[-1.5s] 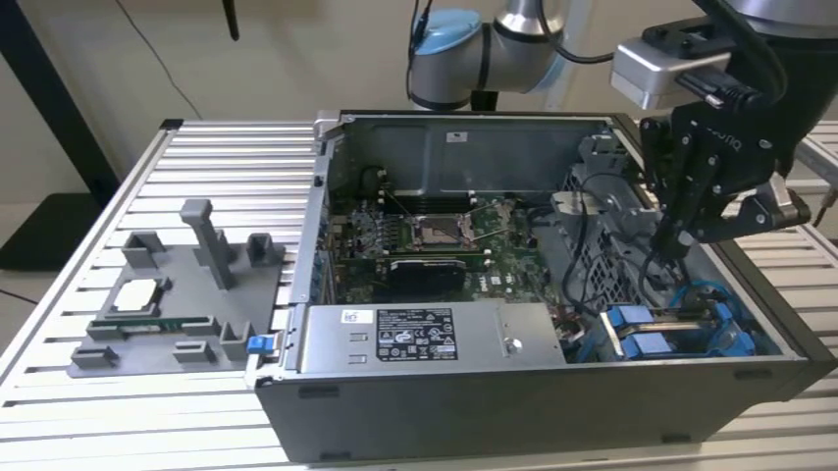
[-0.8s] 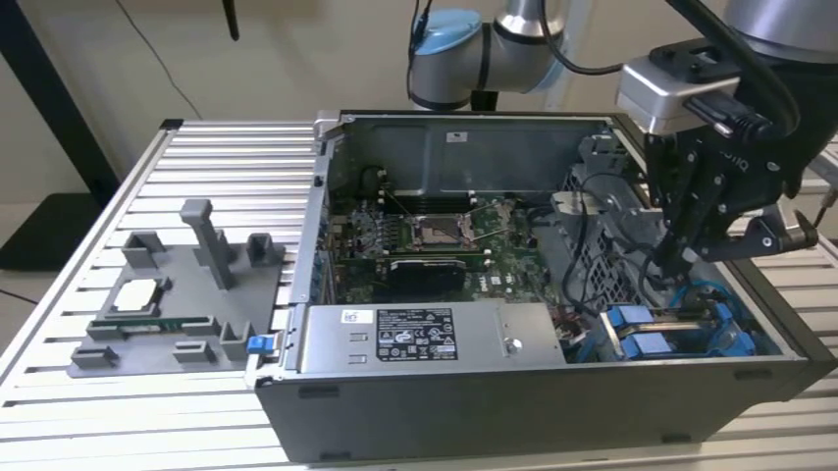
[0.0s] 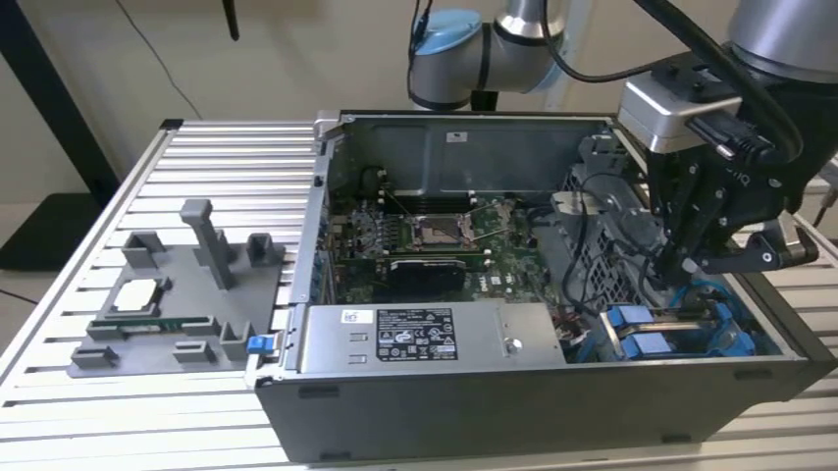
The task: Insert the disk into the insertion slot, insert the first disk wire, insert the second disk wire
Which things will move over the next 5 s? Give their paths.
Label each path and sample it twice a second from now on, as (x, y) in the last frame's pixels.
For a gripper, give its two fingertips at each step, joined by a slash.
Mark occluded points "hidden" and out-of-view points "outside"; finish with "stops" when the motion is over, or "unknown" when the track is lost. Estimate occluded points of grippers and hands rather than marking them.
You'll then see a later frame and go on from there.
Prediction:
gripper: (671, 277)/(671, 277) (669, 277)/(669, 277) (669, 279)/(669, 279) (670, 285)/(670, 285) (673, 290)/(673, 290) (677, 296)/(677, 296) (681, 301)/(681, 301) stops

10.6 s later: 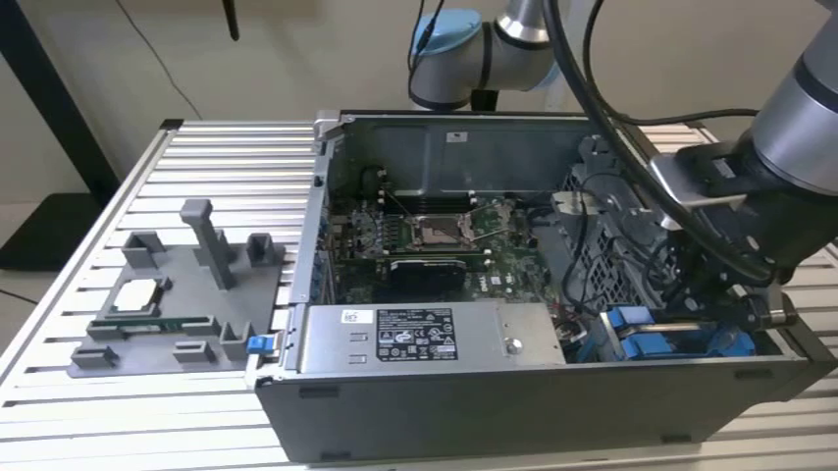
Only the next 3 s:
gripper: (678, 305)/(678, 305) (676, 308)/(676, 308) (661, 261)/(706, 347) (669, 249)/(716, 335) (680, 231)/(731, 319) (692, 211)/(748, 300) (705, 192)/(765, 282)

